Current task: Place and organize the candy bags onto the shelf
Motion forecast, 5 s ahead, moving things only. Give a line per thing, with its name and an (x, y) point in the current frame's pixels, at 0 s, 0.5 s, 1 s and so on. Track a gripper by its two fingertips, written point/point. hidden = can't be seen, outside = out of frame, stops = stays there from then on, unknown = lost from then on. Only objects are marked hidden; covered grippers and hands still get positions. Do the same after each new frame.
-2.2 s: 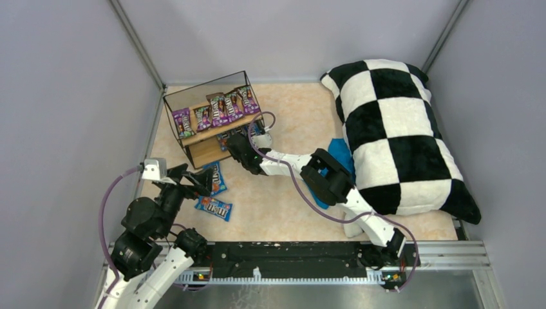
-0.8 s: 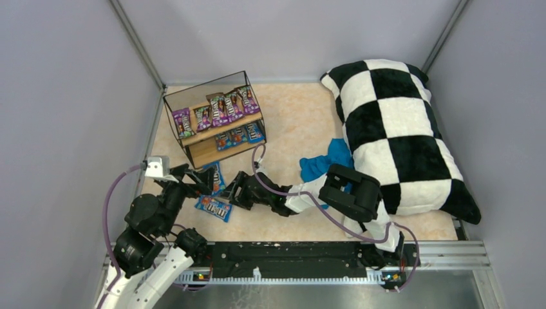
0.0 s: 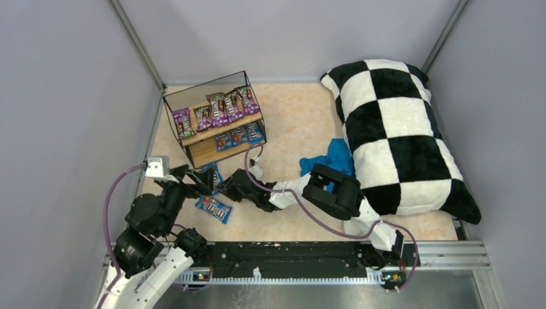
blue candy bag: (213, 178) (212, 175) (205, 159) (204, 152) (208, 149) (211, 146) stops
robot's right gripper: (217, 186)/(220, 189) (219, 186)/(219, 186) (211, 167)/(211, 167) (206, 157)/(206, 157) (210, 153)/(210, 153) (215, 151)/(215, 151) (216, 147)/(220, 150) (220, 163)/(231, 169) (229, 200)/(240, 201) (225, 208)/(234, 212) (226, 206)/(229, 208)

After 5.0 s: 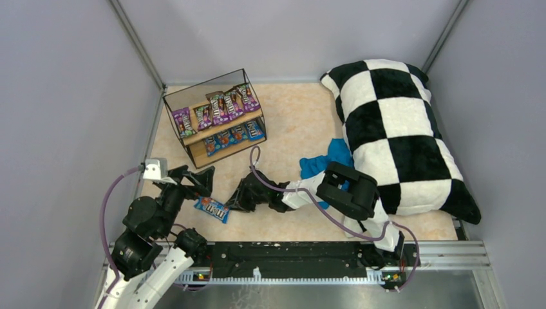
blue candy bag: (212, 208) (220, 209) (218, 179) (208, 158) (204, 150) (197, 151) stops
robot's left gripper: (187, 165)/(212, 166) (187, 165)/(212, 166) (187, 165)/(212, 166) (187, 165)/(212, 166) (186, 166)/(211, 167) (186, 166)/(211, 167) (186, 166)/(211, 167) (186, 166)/(211, 167) (186, 166)/(211, 166) (175, 146)/(202, 144) (93, 97)/(120, 96)
robot's right gripper: (226, 206)/(229, 208) (235, 210)/(235, 210) (232, 179)/(232, 179) (217, 155)/(217, 155) (209, 145)/(210, 145) (200, 145)/(200, 145) (201, 148)/(204, 150) (202, 153)/(212, 159) (246, 183)/(262, 184) (304, 133)/(331, 127) (404, 87)/(434, 82)

